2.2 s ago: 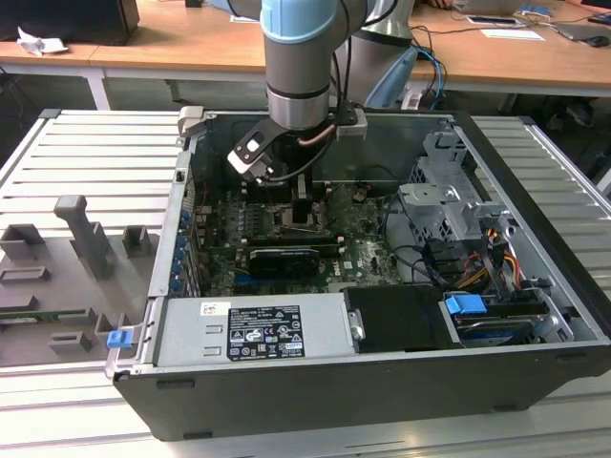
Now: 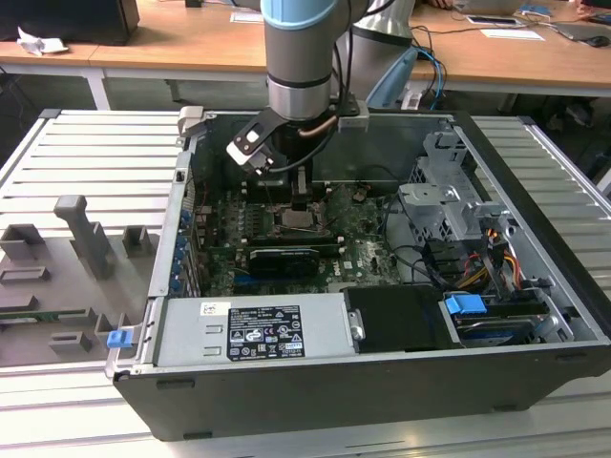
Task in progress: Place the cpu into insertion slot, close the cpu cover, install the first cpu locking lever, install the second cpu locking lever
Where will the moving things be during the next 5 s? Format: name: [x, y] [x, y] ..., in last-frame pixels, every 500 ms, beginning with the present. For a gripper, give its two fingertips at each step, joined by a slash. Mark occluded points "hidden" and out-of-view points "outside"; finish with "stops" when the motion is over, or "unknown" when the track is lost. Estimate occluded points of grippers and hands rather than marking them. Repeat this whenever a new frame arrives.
gripper: [300, 213]/[300, 213] [301, 210]/[301, 210] [301, 206]/[301, 205] [307, 205]/[307, 204] [308, 197]/[308, 197] [316, 192]/[316, 191] [330, 191]/[330, 191] [339, 191]/[339, 191] [348, 192]/[348, 191] [355, 192]/[355, 192] [359, 193]/[359, 193]

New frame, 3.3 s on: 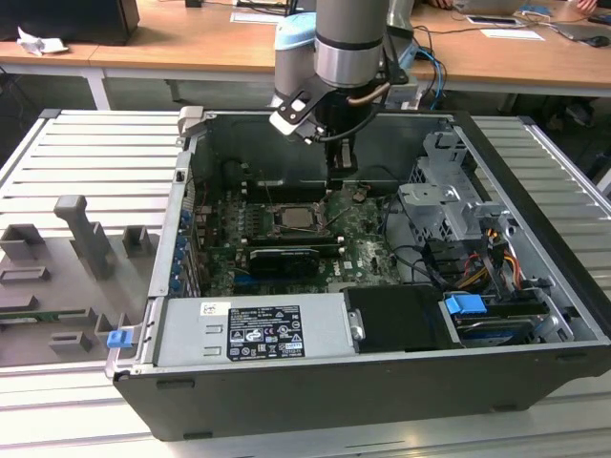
metal CPU socket cover: [332, 206] [332, 206] [332, 206] [332, 206] [332, 206] [329, 205] [325, 204] [321, 204] [315, 207] [308, 211] [302, 214]
gripper: [336, 191]/[336, 191] [344, 191]/[344, 191] [353, 192]/[353, 192] [358, 192]/[358, 192] [362, 194]/[362, 193] [363, 197]/[363, 197] [358, 198]/[358, 198] [348, 198]/[348, 198] [336, 199]/[336, 199] [328, 201]/[328, 200] [324, 204]/[324, 203]

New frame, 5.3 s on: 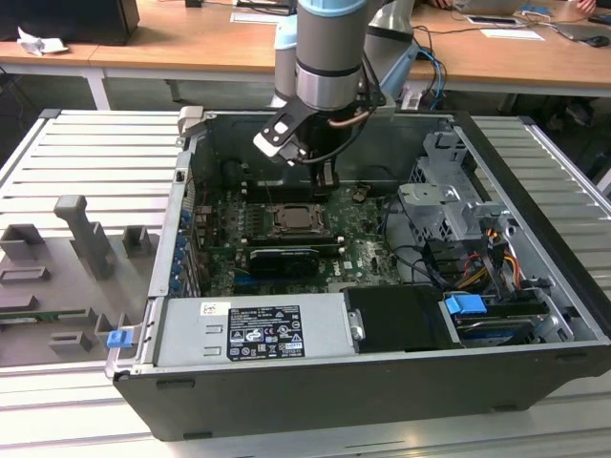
gripper: [321, 205]/[321, 205] [311, 208]/[311, 207] [304, 213]/[304, 213] [297, 216]/[297, 216] [290, 219]/[290, 219] [290, 221]/[290, 221] [291, 222]/[291, 222] [292, 222]/[292, 222] [292, 218]/[292, 218] [294, 218]/[294, 217] [299, 218]/[298, 217]

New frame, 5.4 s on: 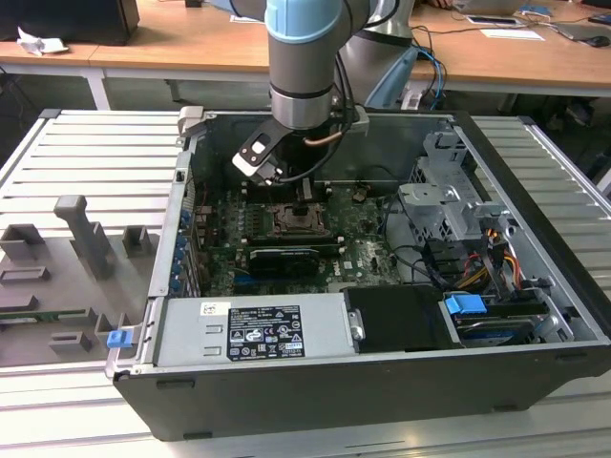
gripper: [301, 217]/[301, 217] [301, 217]/[301, 216] [302, 215]/[301, 215] [302, 215]/[302, 215] [302, 214]/[302, 214] [302, 213]/[302, 212] [302, 211]/[302, 210] [302, 206]/[302, 206] [303, 203]/[303, 203] [303, 199]/[303, 199] [304, 190]/[304, 190]

